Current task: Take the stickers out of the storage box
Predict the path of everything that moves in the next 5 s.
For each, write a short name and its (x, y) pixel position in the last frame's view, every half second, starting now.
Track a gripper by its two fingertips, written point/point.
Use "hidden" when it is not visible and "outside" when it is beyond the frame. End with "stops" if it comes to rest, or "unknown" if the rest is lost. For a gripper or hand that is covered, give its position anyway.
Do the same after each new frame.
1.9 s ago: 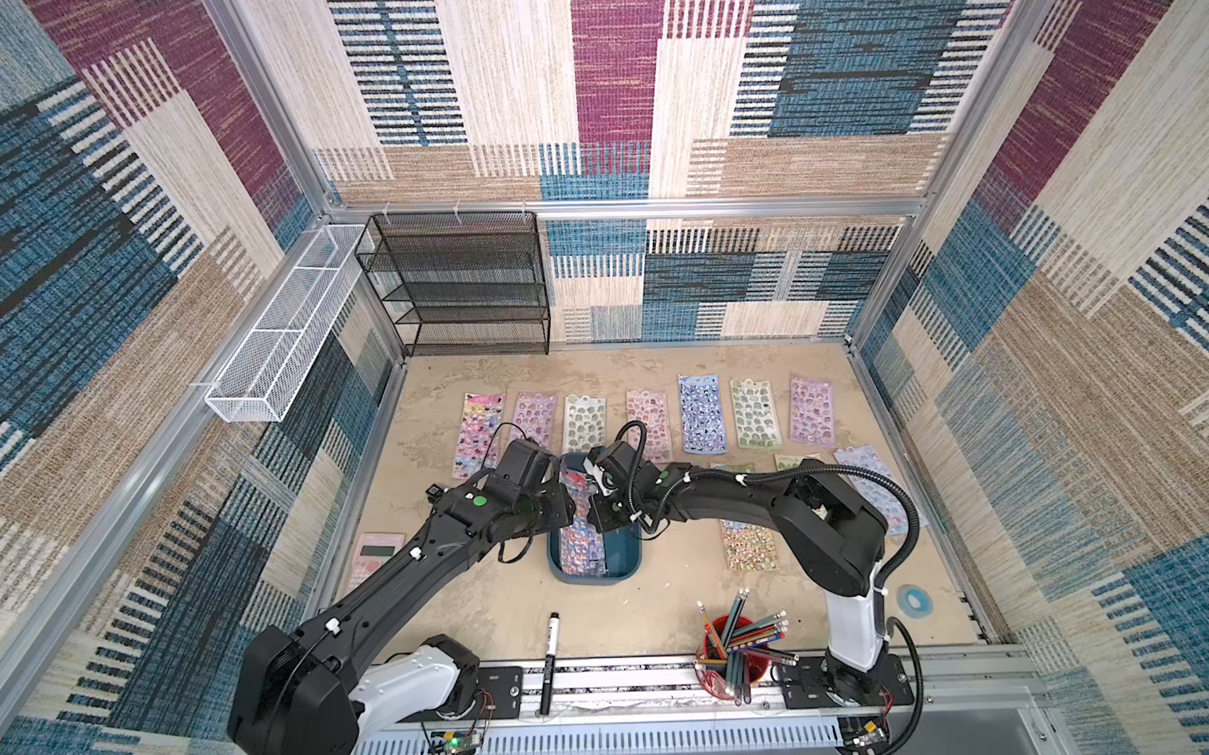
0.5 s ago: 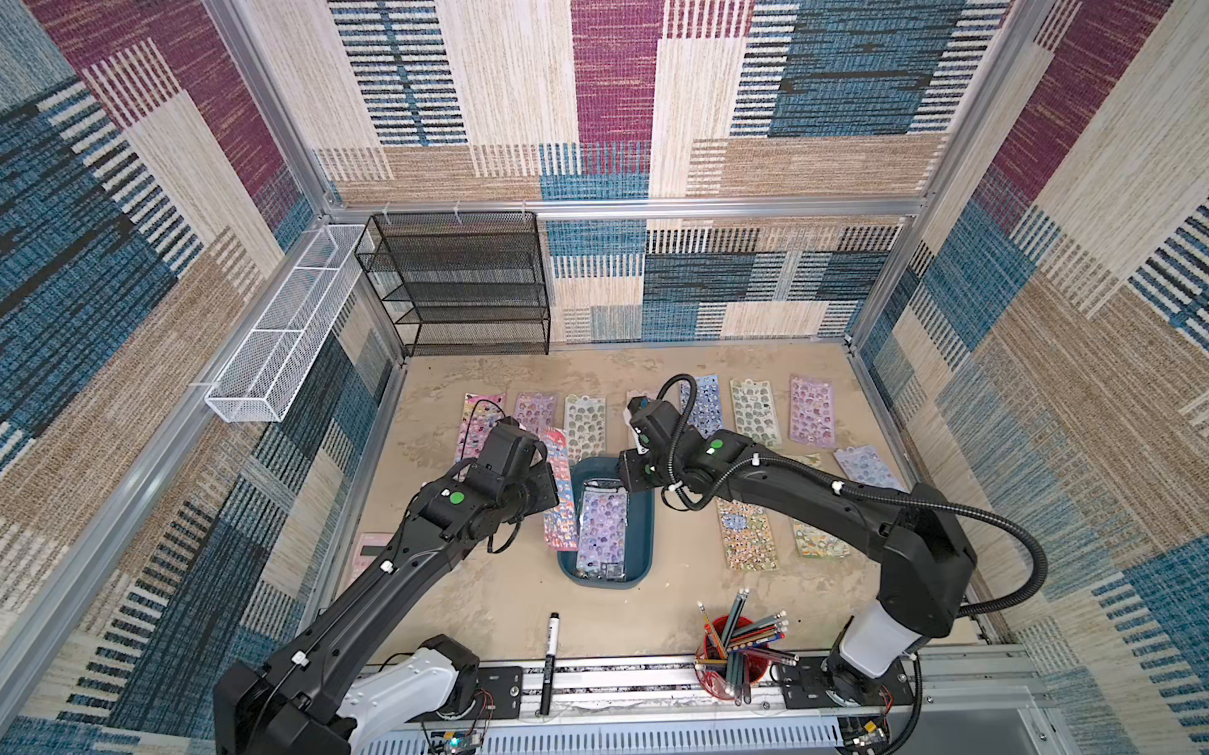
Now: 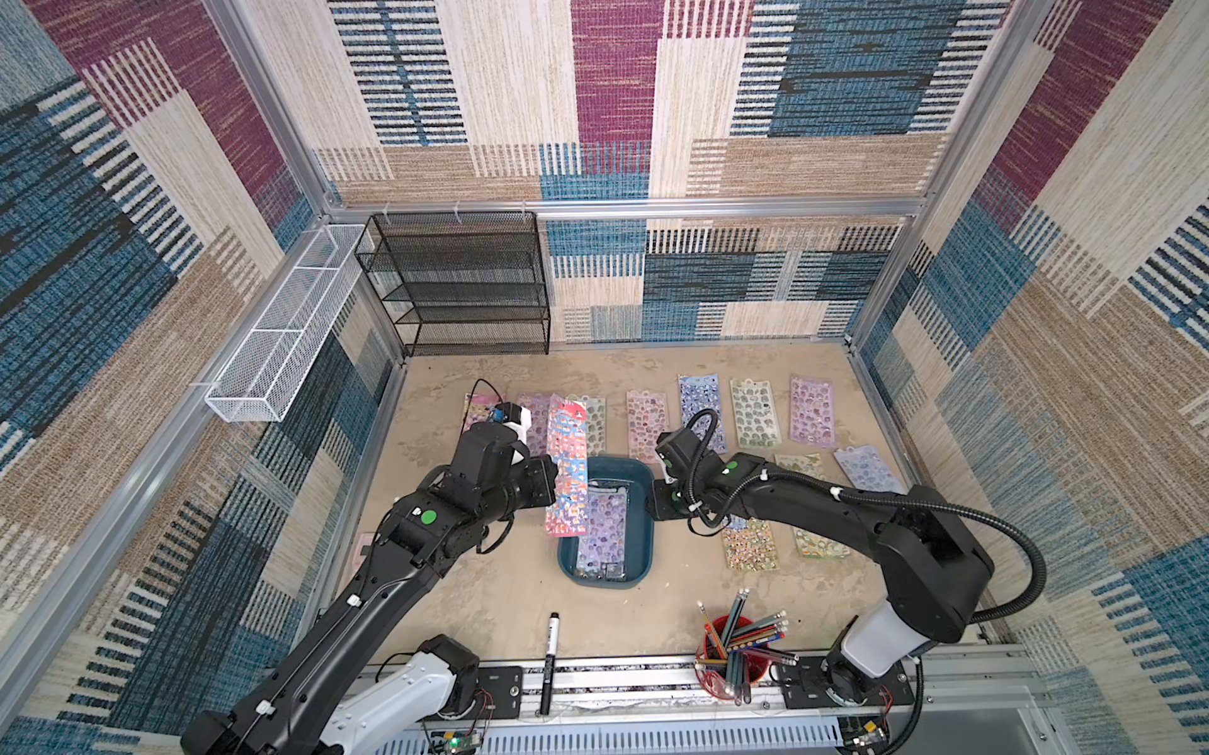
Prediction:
teal storage box: (606, 521) (561, 530) stops
pink and blue sticker sheet: (567, 468) (571, 470) (597, 448) (619, 430) (623, 428) (637, 439) (657, 478) (669, 512) (677, 528) stops
purple sticker sheet with black border: (601, 528) (561, 538) stops
robot's left gripper: (555, 469)/(556, 469) (560, 471)/(561, 470) (583, 456)/(584, 455) (610, 429)/(611, 429) (609, 435)/(609, 435) (564, 428)/(590, 425) (525, 439)/(558, 436) (525, 445)/(557, 442) (522, 447)/(553, 444) stops
robot's right gripper: (644, 507)/(661, 505) (590, 517)/(605, 516) (649, 458)/(667, 455) (651, 455)/(661, 450) (638, 456)/(638, 455) (655, 455)/(655, 455) (676, 502)/(676, 502) (684, 530)/(684, 530) (694, 546)/(694, 546) (692, 537)/(704, 540) (691, 496)/(703, 497)

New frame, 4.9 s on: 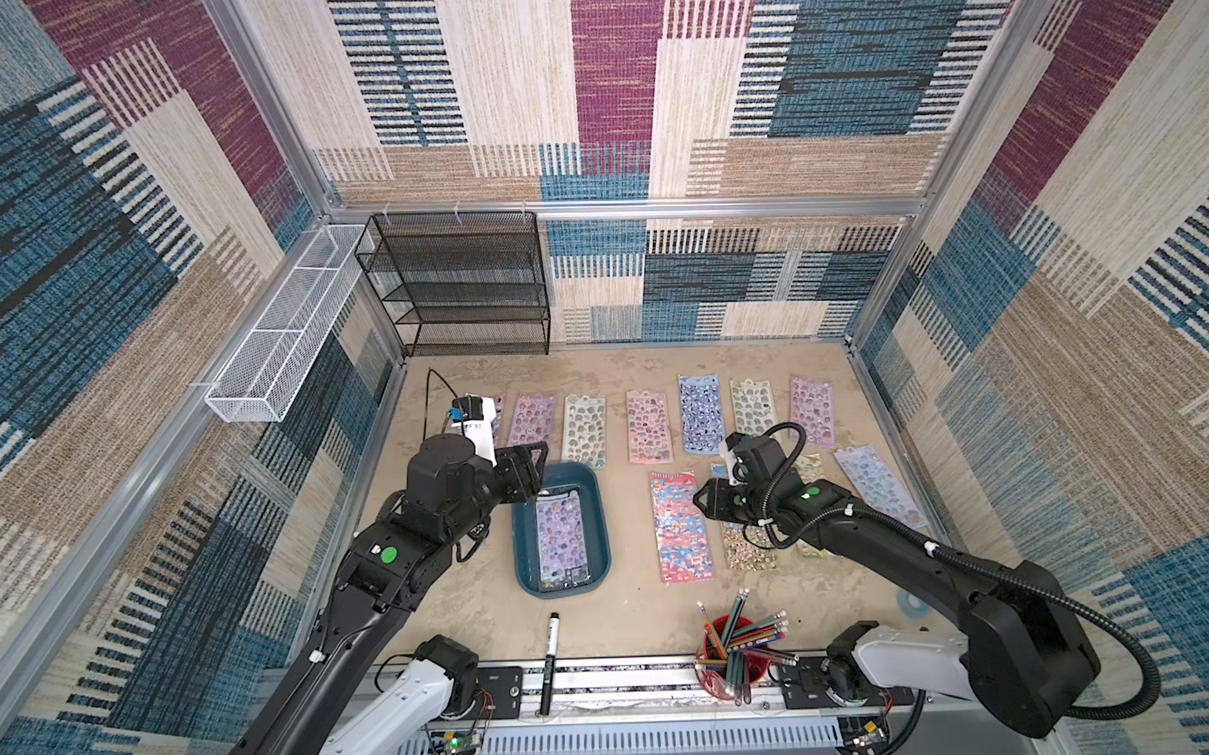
teal storage box: (561, 530) (561, 530) (561, 530) (561, 530) (561, 530) (561, 530) (565, 526) (578, 512) (569, 487) stops
purple sticker sheet with black border: (561, 538) (561, 538) (561, 538) (561, 538) (561, 538) (561, 538) (565, 534) (576, 521) (567, 495) stops
robot's left gripper: (515, 450)/(546, 446) (514, 456)/(545, 451) (515, 457)/(546, 452) (512, 458)/(543, 454) (482, 503)/(523, 496) (499, 537)/(535, 528) (518, 543)/(541, 539) (537, 524)/(540, 523) (522, 499)/(524, 498) (518, 489)/(521, 489) (526, 496)/(529, 496)
robot's right gripper: (693, 500)/(710, 503) (677, 509)/(678, 509) (681, 514)/(682, 514) (685, 495)/(686, 495) (634, 458)/(639, 457) (600, 495)/(618, 486) (616, 479)/(641, 469) (593, 466)/(639, 448) (562, 495)/(596, 481) (549, 493)/(588, 483) (545, 509)/(572, 506)

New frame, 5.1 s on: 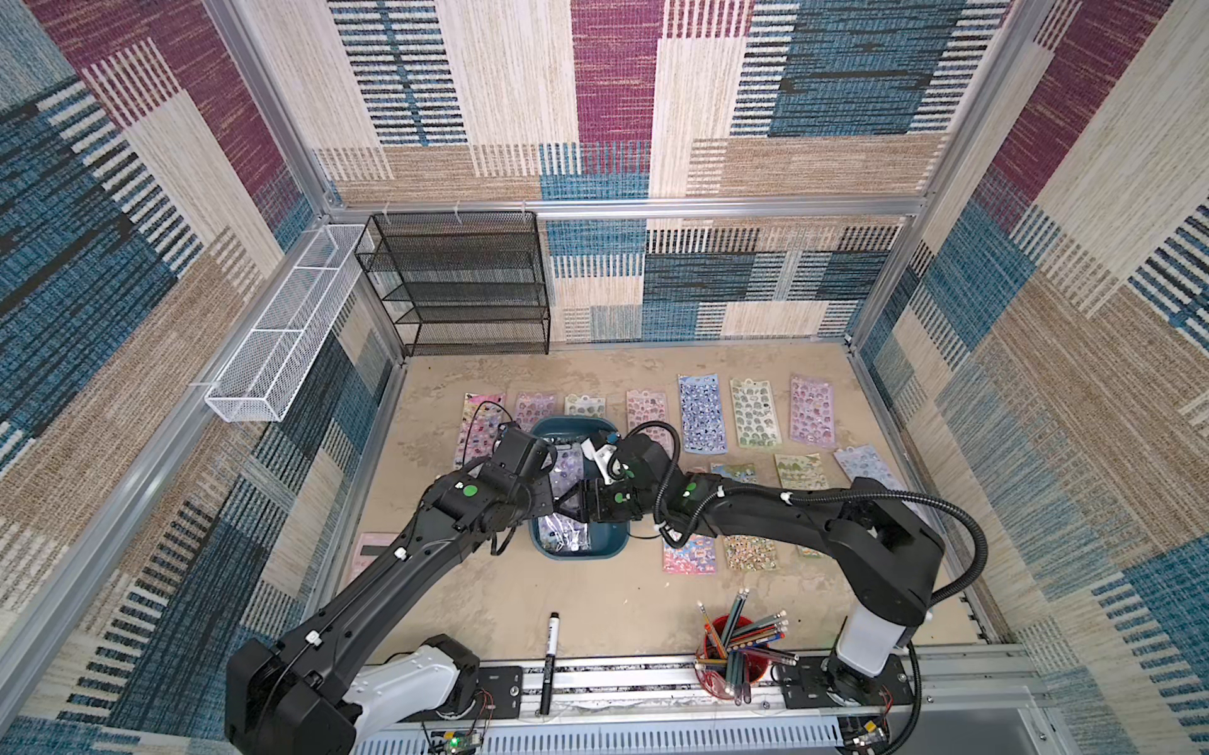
teal storage box: (578, 487) (582, 481) (576, 480) (572, 481) (560, 484) (548, 500) (550, 518) stops
purple sticker sheet with black border: (563, 495) (570, 477) (579, 463) (589, 450) (617, 421) (639, 416) (643, 421) (645, 423) (649, 420) (645, 414) (623, 415)
robot's left gripper: (531, 493)/(534, 493) (537, 491)/(540, 491) (533, 492)/(536, 491) (530, 495)/(533, 494) (520, 501)/(522, 500) (498, 516)/(501, 515) (506, 530)/(509, 529) (502, 541)/(505, 540) (493, 538)/(508, 534) (494, 492)/(515, 488) (522, 436)/(553, 431)
robot's right gripper: (555, 506)/(575, 507) (569, 498)/(570, 499) (579, 487)/(580, 487) (584, 476)/(585, 475) (615, 446)/(616, 446) (633, 442)/(634, 442) (637, 447)/(638, 447) (638, 448)/(639, 448) (643, 447)/(644, 447) (652, 431)/(653, 430) (622, 445)/(623, 445)

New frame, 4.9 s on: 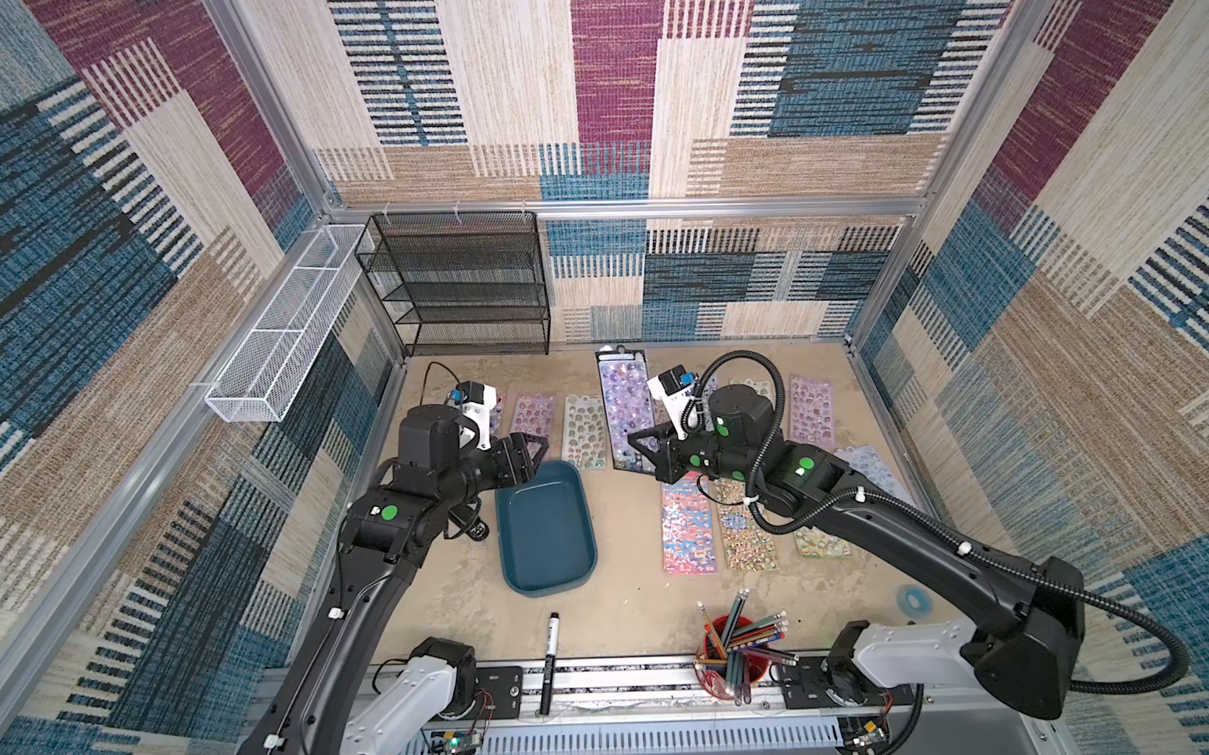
purple sticker sheet with black border: (629, 411) (601, 428) (600, 430) (605, 428) (606, 427) (606, 427) (607, 428) (613, 438) (626, 461) (634, 490) (639, 513)
robot's left gripper: (515, 448)/(547, 442) (545, 415)/(570, 408) (582, 407)/(584, 407) (585, 402)/(586, 402) (585, 403)/(586, 402) (588, 403)/(588, 403) (588, 404)/(589, 404) (562, 410)/(583, 408) (519, 422)/(549, 419) (516, 434)/(547, 430) (508, 447)/(542, 441)
robot's right gripper: (629, 439)/(630, 438) (604, 457)/(604, 456) (595, 459)/(595, 458) (598, 460)/(606, 451) (623, 431)/(637, 419) (606, 431)/(615, 424) (611, 431)/(611, 431) (617, 436)/(617, 436) (631, 465)/(632, 465) (639, 491)/(640, 491) (643, 516)/(644, 516)

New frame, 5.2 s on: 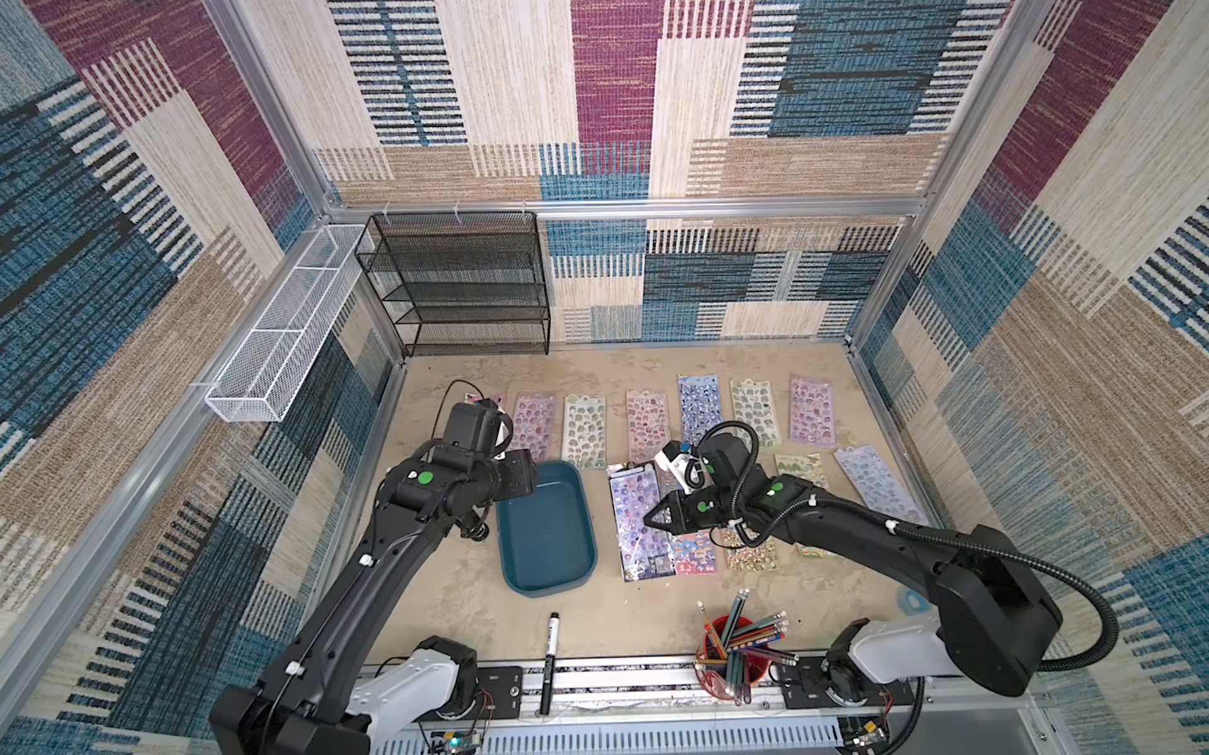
purple sticker sheet with black border: (640, 521) (640, 532) (641, 540) (642, 543) (641, 542) (629, 539) (618, 536) stops
robot's left gripper: (506, 477)/(537, 471) (522, 523)/(524, 522) (519, 539)/(519, 539) (503, 534)/(504, 534) (494, 526)/(495, 526) (509, 512)/(510, 512) (513, 514)/(514, 513) (513, 511)/(514, 511) (513, 509)/(514, 509) (508, 501)/(511, 500) (474, 465)/(492, 462)
robot's right gripper: (645, 522)/(646, 522) (644, 536)/(645, 536) (644, 540)/(644, 540) (645, 542)/(646, 542) (645, 543)/(646, 543) (625, 524)/(626, 525) (621, 534)/(626, 535) (618, 530)/(632, 533) (623, 524)/(643, 527) (633, 502)/(655, 506) (679, 418)/(712, 418)

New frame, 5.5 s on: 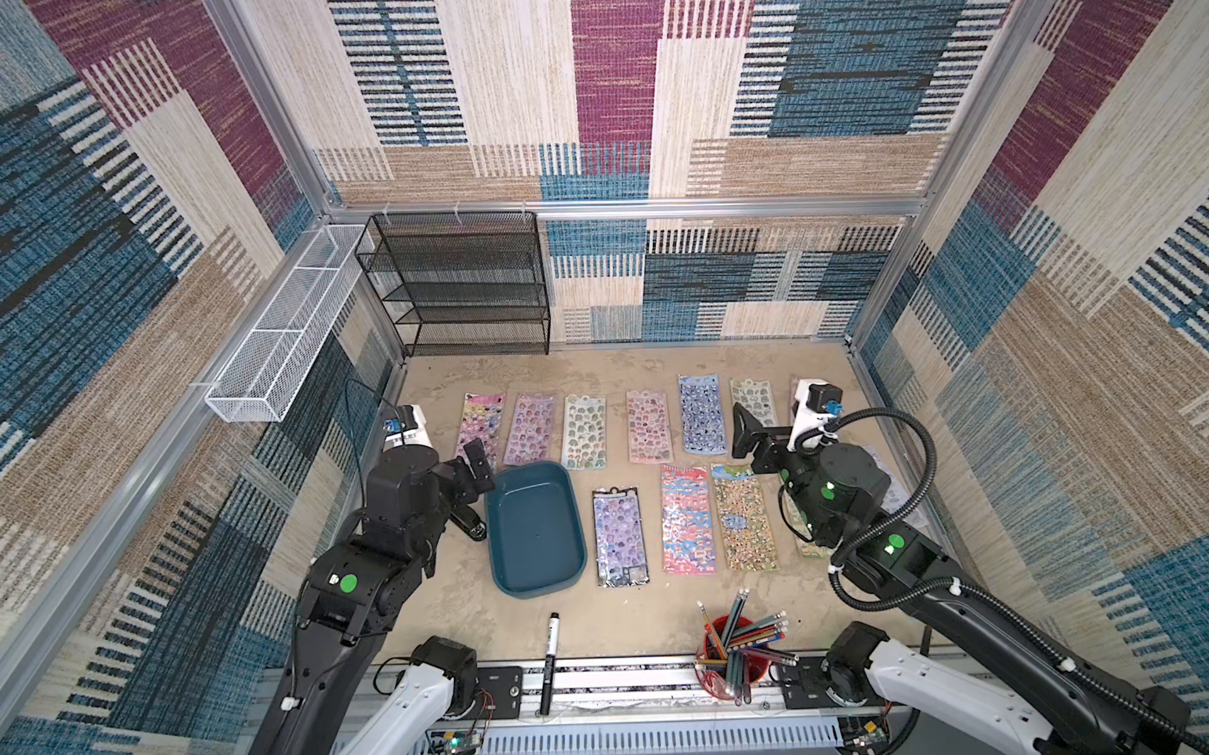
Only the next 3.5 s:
robot's left gripper: (420, 459)/(480, 442) (433, 451)/(490, 437) (459, 444)/(512, 444) (458, 458)/(506, 457) (454, 454)/(502, 452) (443, 460)/(491, 454) stops
robot's right gripper: (737, 405)/(793, 404) (767, 411)/(825, 413) (767, 448)/(818, 449) (776, 443)/(825, 447) (771, 431)/(819, 434) (773, 430)/(820, 434) (768, 430)/(815, 431) (778, 438)/(825, 437)

